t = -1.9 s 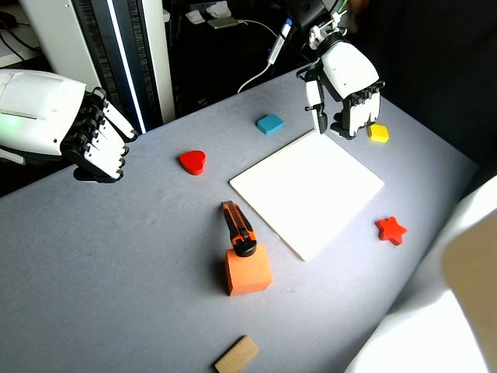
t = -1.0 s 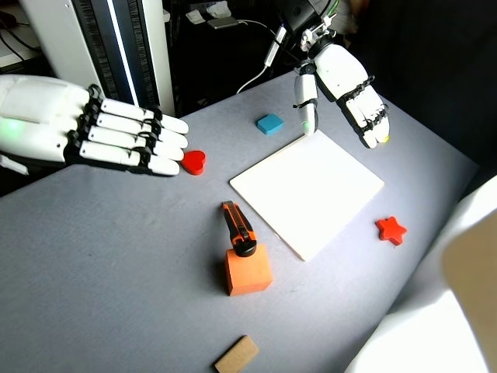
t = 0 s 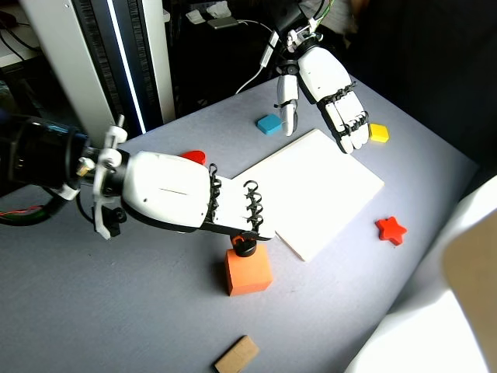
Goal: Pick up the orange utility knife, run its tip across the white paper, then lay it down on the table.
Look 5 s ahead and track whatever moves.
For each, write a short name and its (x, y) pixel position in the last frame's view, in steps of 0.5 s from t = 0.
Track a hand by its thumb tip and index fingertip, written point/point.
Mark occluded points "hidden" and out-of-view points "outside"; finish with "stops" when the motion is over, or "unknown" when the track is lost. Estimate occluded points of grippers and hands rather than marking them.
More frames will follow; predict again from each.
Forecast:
orange and black utility knife: (239, 228) (239, 228) (239, 228) (240, 227) (241, 227) (246, 223) hidden hidden hidden hidden (325, 187)
orange cube: (248, 270) (248, 270) (248, 270) (248, 270) (248, 270) (244, 271) (207, 281) (209, 281) stops
left robot hand: (212, 194)/(269, 197) (228, 207)/(290, 198) (227, 226)/(294, 214) (229, 231)/(299, 214) (230, 234)/(297, 216) (236, 231)/(277, 219) (224, 252)/(240, 224) (249, 234)/(262, 206) (274, 217)/(284, 188) (297, 215)/(297, 189) (319, 217)/(308, 193)
right robot hand: (289, 135)/(347, 153) (293, 139)/(352, 155) (292, 140)/(350, 156) (293, 140)/(350, 156) (293, 140)/(351, 157) (292, 140)/(350, 157) (293, 141)/(352, 157) (297, 142)/(357, 157) (301, 143)/(362, 156) (325, 145)/(384, 153) (354, 147)/(410, 150)

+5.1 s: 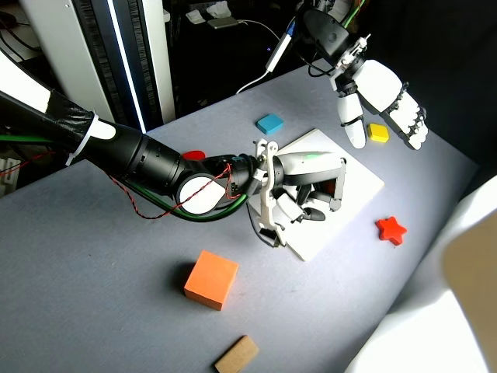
orange and black utility knife: (325, 187) (322, 186) (318, 186) (310, 190) (305, 191) (306, 187) (307, 183) (250, 195) (220, 216) (223, 219) (228, 218)
left robot hand: (324, 217)/(310, 194) (325, 216)/(309, 195) (324, 216)/(307, 197) (317, 220)/(299, 200) (312, 219)/(295, 200) (312, 211)/(296, 194) (312, 204)/(297, 188) (253, 213)/(260, 192) (217, 227)/(230, 204) (215, 215)/(246, 205) (212, 196)/(254, 201)
right robot hand: (360, 148)/(415, 149) (359, 148)/(415, 150) (358, 148)/(415, 150) (358, 148)/(415, 149) (355, 148)/(413, 151) (348, 149)/(407, 156) (340, 150)/(400, 161) (307, 154)/(363, 175) (276, 155)/(328, 184) (260, 153)/(311, 185) (261, 154)/(311, 185)

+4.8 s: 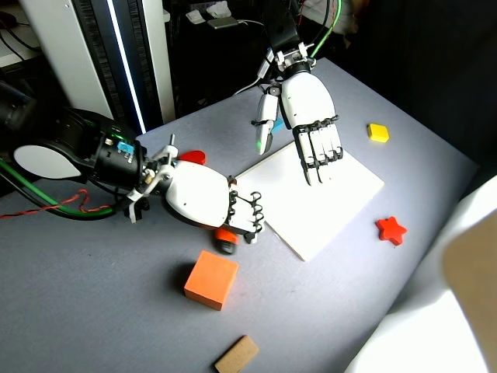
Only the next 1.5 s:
left robot hand: (219, 204)/(262, 204) (201, 183)/(242, 197) (182, 182)/(210, 193) (167, 180)/(183, 190)
right robot hand: (260, 154)/(312, 185) (263, 155)/(308, 185) (274, 156)/(302, 170) (283, 156)/(297, 159)

